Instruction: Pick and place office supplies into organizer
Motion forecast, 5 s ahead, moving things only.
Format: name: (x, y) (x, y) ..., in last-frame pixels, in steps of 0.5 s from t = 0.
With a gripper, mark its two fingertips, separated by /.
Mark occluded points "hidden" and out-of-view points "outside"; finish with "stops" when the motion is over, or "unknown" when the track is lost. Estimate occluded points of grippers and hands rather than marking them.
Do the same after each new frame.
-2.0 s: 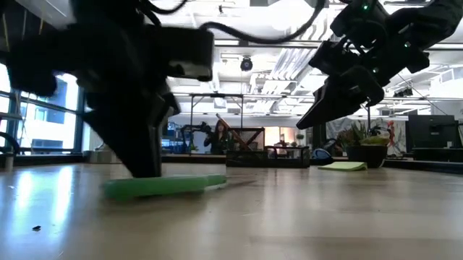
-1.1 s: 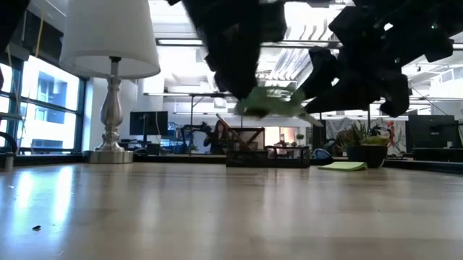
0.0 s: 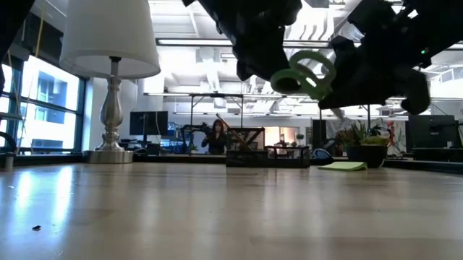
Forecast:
green-handled scissors: (308, 81) (314, 77) (308, 80) (289, 61) (269, 52) (256, 71) (245, 89) (243, 104) (239, 118) (237, 129) (237, 129)
robot's left gripper: (293, 87)/(293, 87) (296, 84)/(296, 84) (274, 68)/(275, 67) (245, 16)/(249, 15) (256, 20)/(256, 19) (243, 12)/(243, 12) outside outside outside (210, 9)/(210, 9) (210, 11)/(210, 11)
robot's right gripper: (318, 106)/(310, 97) (315, 107)/(313, 105) (311, 113)/(311, 112) (278, 83)/(278, 83) (261, 67)/(261, 67) (237, 89)/(238, 89) (238, 103)/(239, 103) (237, 111)/(237, 111) (237, 118)/(239, 121) (250, 111)/(252, 113) (320, 124)/(325, 125)

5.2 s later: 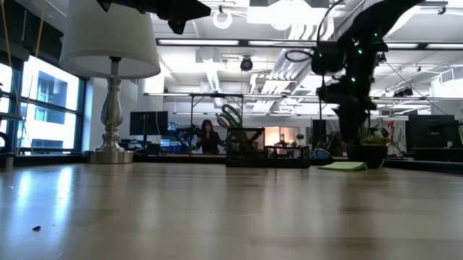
yellow-green sticky note pad: (344, 166) (344, 166) (344, 166) (344, 166) (337, 166) (325, 166) (314, 167) (309, 167) (308, 167) (306, 166) (301, 164)
robot's right gripper: (343, 139)/(348, 139) (352, 158)/(358, 156) (350, 162)/(360, 161) (351, 162)/(361, 163) (351, 172)/(361, 173) (337, 164)/(344, 167) (325, 158)/(326, 160) (335, 161)/(334, 161) (317, 156)/(315, 151) (320, 170)/(318, 158) (317, 160)/(315, 150)

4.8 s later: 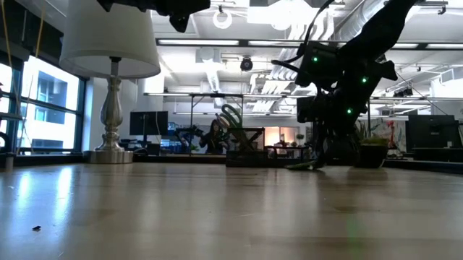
yellow-green sticky note pad: (305, 165) (296, 162) (291, 160) (292, 165) (292, 165) (287, 165) (285, 142) (284, 124) (284, 136) (284, 147) (285, 152)
robot's right gripper: (318, 163)/(317, 152) (310, 157)/(308, 149) (304, 152)/(304, 152) (299, 145)/(299, 144) (306, 171)/(303, 160) (298, 164)/(296, 153) (293, 158)/(292, 157) (296, 113)/(296, 113) (295, 130)/(295, 130) (292, 142)/(291, 139) (287, 146)/(285, 141)

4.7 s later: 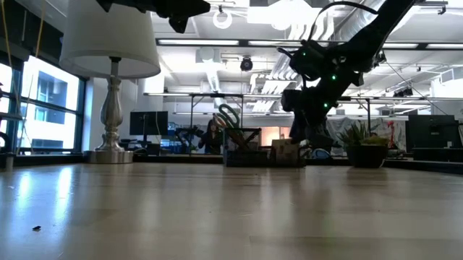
yellow-green sticky note pad: (285, 150) (286, 154) (286, 157) (287, 160) stops
robot's right gripper: (292, 143)/(290, 138) (292, 151)/(290, 146) (285, 152)/(284, 150) (292, 165)/(292, 164) (287, 156)/(288, 155) (288, 159)/(289, 158) (287, 157)/(288, 155) (290, 160)/(292, 159) (287, 135)/(289, 134) (291, 137)/(293, 136) (284, 147)/(286, 147)

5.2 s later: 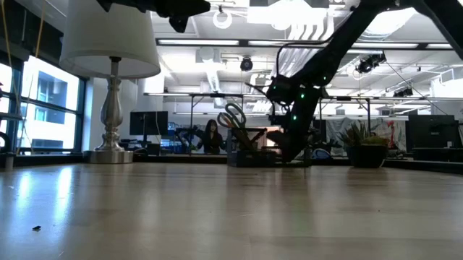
robot's left gripper: (209, 7)/(209, 7) (209, 7)/(209, 7) (209, 7)/(209, 7) (209, 11)/(209, 11) (209, 11)/(209, 11) (211, 9)/(211, 9) (216, 22)/(216, 22) (225, 24)/(224, 24) stops
robot's right gripper: (285, 162)/(288, 161) (284, 164)/(286, 163) (283, 163)/(285, 161) (282, 135)/(284, 134) (307, 146)/(308, 146) (272, 156)/(273, 156) (253, 159)/(254, 159) (247, 153)/(247, 153) (249, 152)/(249, 152) (246, 145)/(246, 145) (254, 113)/(254, 113)

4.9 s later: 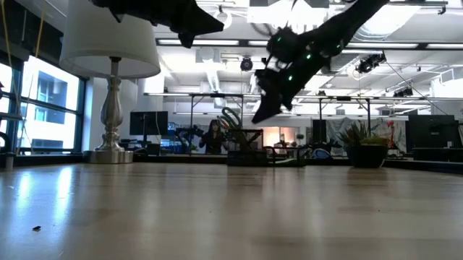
robot's left gripper: (223, 27)/(223, 27) (216, 5)/(216, 5) outside outside outside (100, 13)/(100, 13) (112, 36)/(112, 36) stops
robot's right gripper: (253, 126)/(253, 126) (291, 87)/(291, 87) (328, 69)/(328, 69) (357, 50)/(357, 50) (358, 62)/(358, 62) (354, 73)/(354, 73) (354, 72)/(354, 72) (351, 80)/(351, 80) stops

